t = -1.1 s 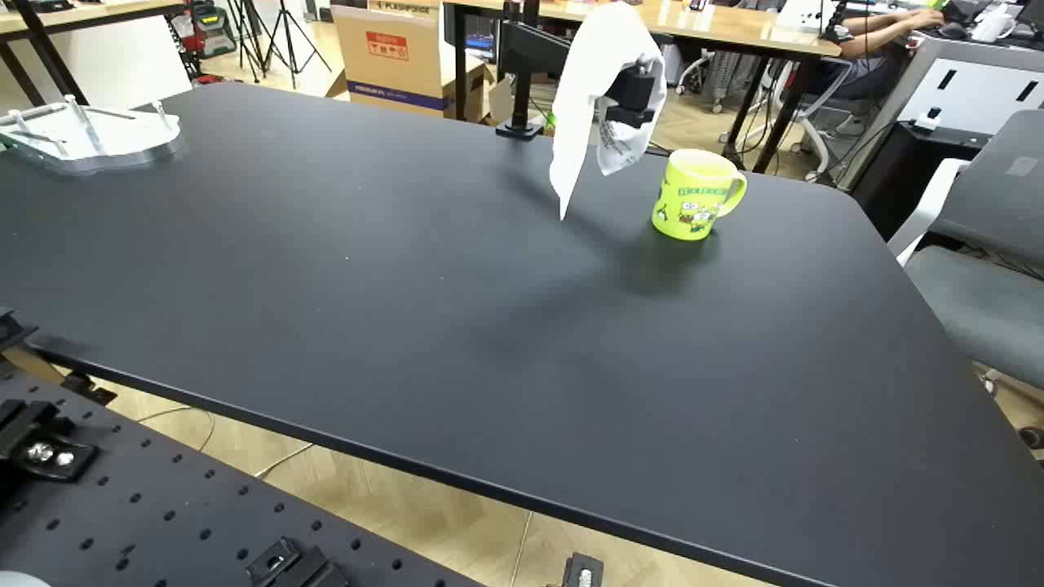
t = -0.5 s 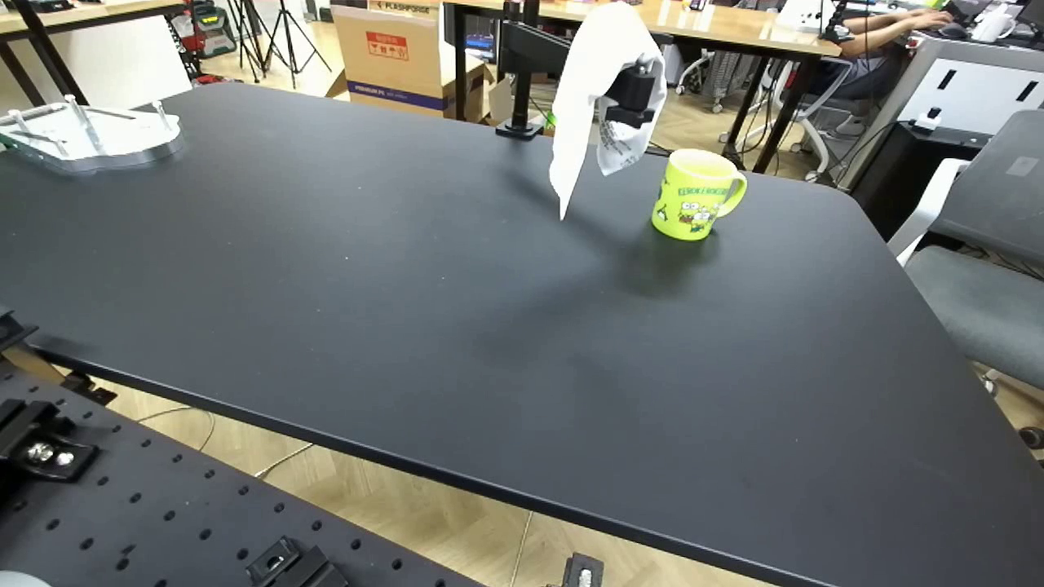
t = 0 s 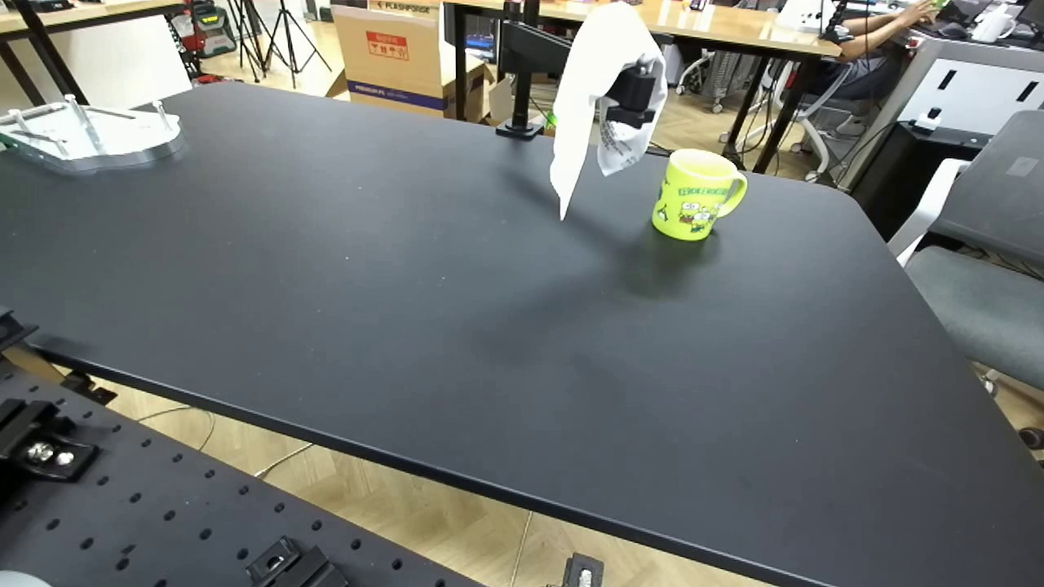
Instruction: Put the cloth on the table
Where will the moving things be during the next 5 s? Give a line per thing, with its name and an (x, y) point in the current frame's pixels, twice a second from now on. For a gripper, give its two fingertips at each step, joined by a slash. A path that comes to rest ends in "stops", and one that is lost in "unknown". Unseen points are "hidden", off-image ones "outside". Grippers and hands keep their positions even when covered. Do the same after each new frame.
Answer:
black two-finger gripper: outside outside outside outside (610, 7)/(635, 3) (645, 14)/(671, 12) (620, 13)/(641, 10) outside outside (582, 29)/(680, 33) (603, 26)/(647, 29)

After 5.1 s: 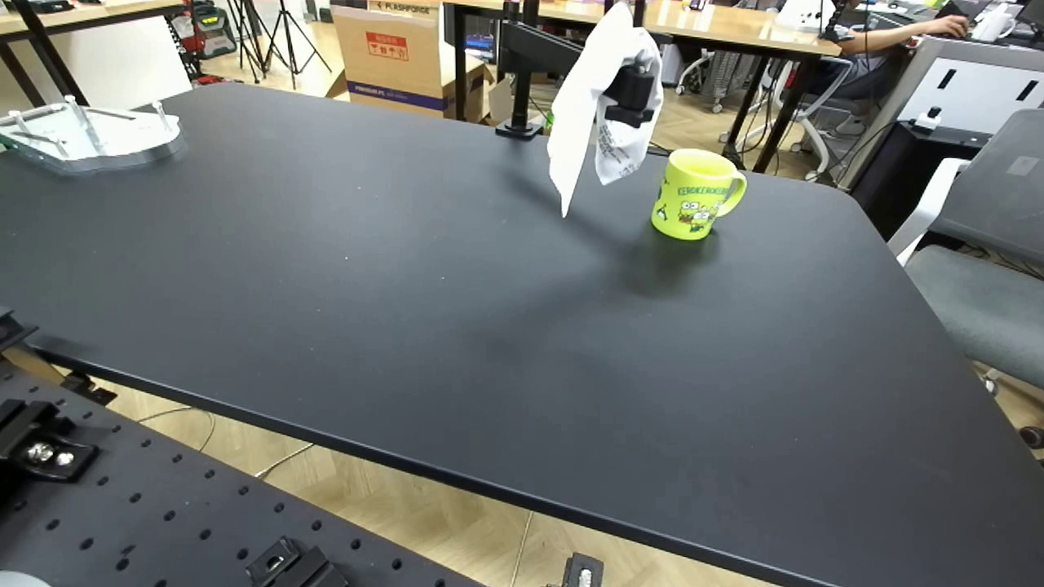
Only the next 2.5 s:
white cloth: (599, 101) (528, 57) (471, 76) (416, 101) (393, 153) (375, 194)
black two-finger gripper: (608, 24)/(638, 28) (538, 5)/(552, 6) (466, 32)/(479, 33) (398, 62)/(410, 62) (369, 86)/(393, 82) (346, 106)/(380, 98)

